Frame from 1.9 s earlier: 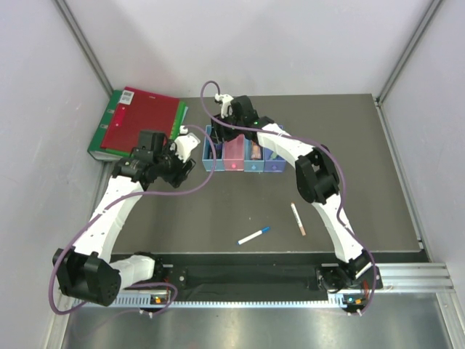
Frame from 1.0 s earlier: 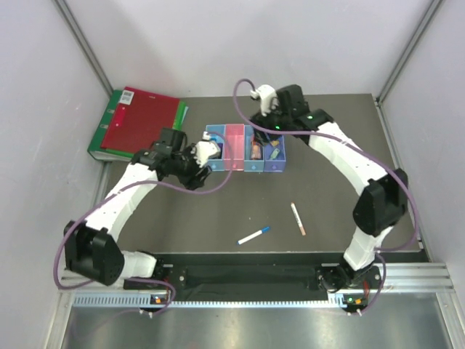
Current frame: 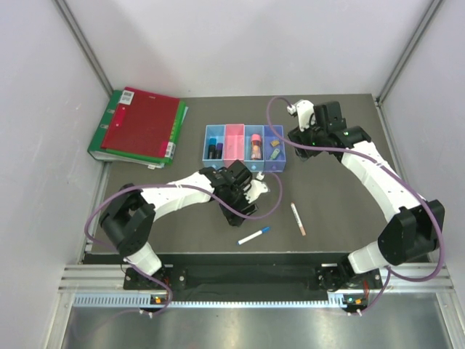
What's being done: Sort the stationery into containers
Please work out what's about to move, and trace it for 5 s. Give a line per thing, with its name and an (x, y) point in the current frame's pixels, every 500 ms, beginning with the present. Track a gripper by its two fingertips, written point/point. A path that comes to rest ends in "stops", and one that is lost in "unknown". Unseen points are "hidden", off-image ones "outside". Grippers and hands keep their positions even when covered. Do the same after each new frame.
white marker with blue cap: (254, 235) (254, 235) (253, 234) (250, 227) (238, 215) hidden hidden hidden (230, 141) (230, 142) (230, 146)
robot's left gripper: (233, 213)/(240, 226) (239, 228)/(246, 243) (243, 231)/(247, 239) (248, 234)/(249, 235) (228, 203)/(229, 204) (222, 136)/(224, 137) (226, 144)/(227, 144) (231, 139)/(233, 139) (231, 146)/(233, 146) (229, 145)/(237, 148) (228, 143)/(238, 147)
robot's right gripper: (298, 152)/(312, 143) (302, 151)/(316, 142) (304, 147)/(318, 137) (308, 141)/(324, 132) (308, 164)/(323, 155) (297, 195)/(309, 185) (289, 206)/(299, 196) (286, 208)/(295, 198) (289, 211)/(296, 204) (292, 209)/(294, 207) (292, 208)/(293, 207)

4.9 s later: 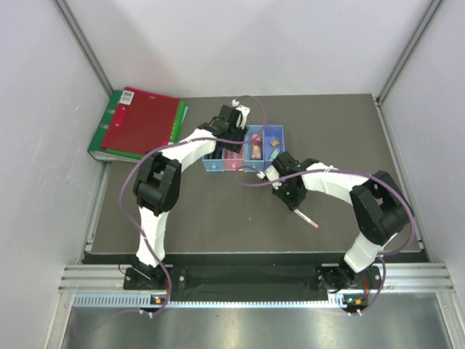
white marker with orange cap: (304, 217) (303, 205) (297, 159) (287, 124) (279, 138) (277, 153) (277, 152) (277, 151) (277, 151) (266, 152) (250, 124)
robot's left gripper: (229, 144)/(239, 148) (214, 127)/(225, 132) (202, 129)/(214, 137) (224, 137)/(231, 149) (254, 157)/(249, 164) (281, 154)/(278, 156) (281, 157)/(278, 159) (282, 155)/(279, 157) (287, 150)/(287, 150) (285, 148)/(284, 149) (255, 126)/(255, 128)
robot's right gripper: (292, 208)/(293, 207) (291, 201)/(292, 200) (287, 154)/(289, 152) (282, 107)/(284, 106) (273, 119)/(275, 117) (261, 143)/(263, 142) (262, 142)/(263, 141) (262, 139)/(264, 138) (261, 139)/(262, 138) (253, 146)/(271, 130) (283, 123)/(310, 108)

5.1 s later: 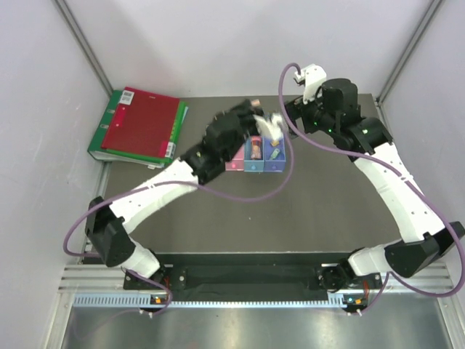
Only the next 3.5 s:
white marker with orange cap: (246, 116) hidden (231, 128) (232, 136) (235, 149) stops
robot's left gripper: (249, 102)/(250, 104) (235, 120)/(236, 121) (237, 124)/(239, 124) (235, 129)/(236, 129) (232, 132)/(238, 132) (212, 115)/(232, 119) (141, 121)/(170, 128) (141, 132)/(170, 139)
robot's right gripper: (287, 122)/(315, 108) (315, 127)/(346, 117) (319, 131)/(350, 121) (316, 132)/(346, 121) (314, 132)/(344, 121) (313, 130)/(343, 120) (311, 132)/(341, 119) (312, 141)/(340, 125)

